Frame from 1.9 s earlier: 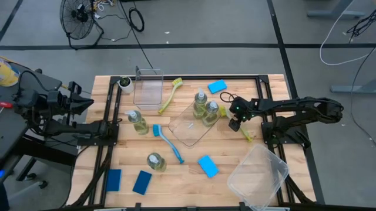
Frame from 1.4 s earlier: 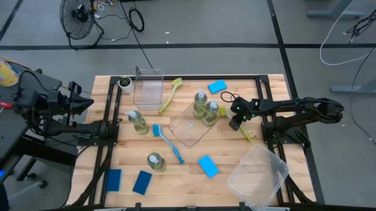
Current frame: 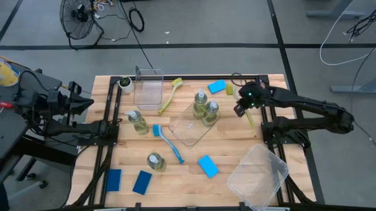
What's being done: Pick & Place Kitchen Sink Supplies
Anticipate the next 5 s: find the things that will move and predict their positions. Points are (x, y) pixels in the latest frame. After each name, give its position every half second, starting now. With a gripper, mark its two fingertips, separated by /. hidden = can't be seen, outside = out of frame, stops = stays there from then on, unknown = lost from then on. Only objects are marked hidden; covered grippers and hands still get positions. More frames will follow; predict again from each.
yellow-green dish brush: (240, 104) (244, 94) (244, 108) (243, 130) (247, 155) (251, 176) stops
robot's right gripper: (237, 102)/(238, 101) (241, 93)/(242, 92) (240, 107)/(240, 107) (240, 131)/(239, 130) (244, 157)/(243, 156) (249, 182)/(248, 180) (246, 181)/(244, 179) (250, 184)/(243, 178) (252, 186)/(240, 178) (246, 177)/(234, 167) (226, 145)/(219, 134)

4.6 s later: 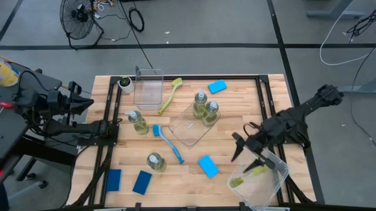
robot's right gripper: (243, 172)/(231, 162) (224, 140)/(218, 129) (220, 115)/(218, 105) (220, 96)/(221, 87) (219, 104)/(219, 93) (220, 89)/(223, 80) (224, 77)/(231, 72) (221, 81)/(228, 76) (222, 83)/(228, 77) (223, 81)/(230, 75) (222, 79)/(229, 73)

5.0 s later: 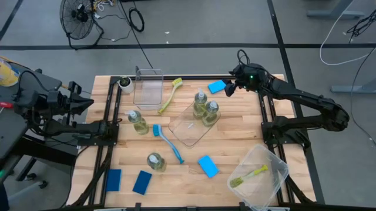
robot's left gripper: (94, 101)/(94, 102) (94, 101)/(94, 102) (94, 101)/(94, 102) (94, 101)/(94, 102) (94, 100)/(94, 102) (94, 95)/(94, 96) (94, 95)/(94, 96) (94, 95)/(94, 96) (94, 95)/(94, 96) (94, 94)/(94, 95) (94, 92)/(94, 93)
robot's right gripper: (222, 79)/(229, 73) (219, 74)/(226, 66) (220, 80)/(225, 71) (226, 93)/(226, 83) (225, 85)/(229, 77) (226, 80)/(233, 76) (224, 78)/(231, 75) (222, 74)/(229, 71) (224, 72)/(231, 71) (223, 67)/(229, 65) (233, 88)/(238, 80)

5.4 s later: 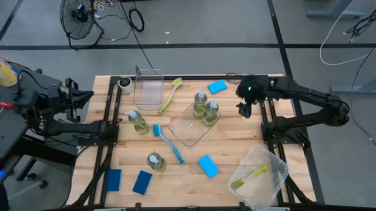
yellow-green dish brush: (248, 178) (248, 178) (248, 178) (249, 175) (249, 174) (249, 174) (249, 173) (249, 171) (250, 170) stops
large clear plastic bin: (258, 178) (258, 178) (258, 178) (258, 176) (258, 175) (258, 175) (258, 174) (259, 172) (259, 171) stops
robot's right gripper: (236, 107)/(240, 97) (226, 107)/(229, 98) (221, 106)/(223, 96) (218, 96)/(221, 87) (217, 95)/(219, 86) (214, 97)/(216, 88) (212, 94)/(215, 86) (214, 95)/(217, 87) (214, 94)/(216, 89) (213, 95)/(216, 88) (214, 91)/(216, 88)

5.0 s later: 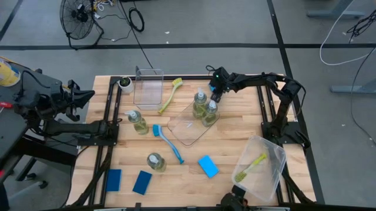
blue sponge: (217, 86) (218, 86) (219, 74) (219, 55) (206, 44) (191, 51) (184, 62) (183, 74) (182, 92) (179, 100) (177, 102)
robot's left gripper: (95, 92)/(96, 93) (95, 91)/(95, 92) (95, 91)/(95, 92) (92, 87)/(92, 88) (100, 80)/(100, 81) (112, 77)/(114, 85) (124, 75)/(127, 89) (134, 78)/(135, 90) (157, 91)/(154, 103) (170, 95)/(166, 106) (178, 99)/(173, 109)
robot's right gripper: (214, 91)/(216, 88) (215, 89)/(215, 89) (215, 80)/(215, 80) (217, 58)/(217, 58) (208, 44)/(208, 44) (196, 51)/(196, 51) (192, 62)/(192, 62) (191, 68)/(191, 68) (191, 94)/(191, 94) (188, 97)/(188, 97) (184, 100)/(184, 100)

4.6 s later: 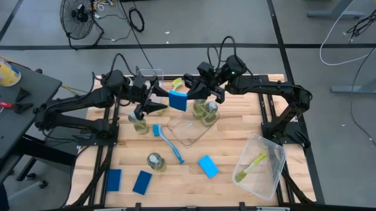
blue sponge: (178, 101) (177, 102) (177, 102) (177, 101) (171, 88) (164, 73) (159, 69) (157, 83) (155, 96) stops
robot's left gripper: (172, 96)/(167, 107) (178, 101)/(174, 110) (176, 105)/(175, 107) (176, 105)/(176, 105) (174, 88)/(174, 89) (164, 65)/(165, 66) (152, 75)/(152, 76) (144, 81)/(147, 82) (151, 79)/(156, 79) (157, 74)/(160, 77) (156, 85)/(156, 92)
robot's right gripper: (186, 98)/(186, 98) (184, 100)/(184, 100) (184, 100)/(184, 100) (187, 99)/(182, 96) (189, 83)/(182, 78) (190, 52)/(187, 46) (188, 52)/(187, 46) (186, 56)/(186, 49) (189, 63)/(186, 56) (199, 62)/(201, 55) (211, 91)/(212, 82)

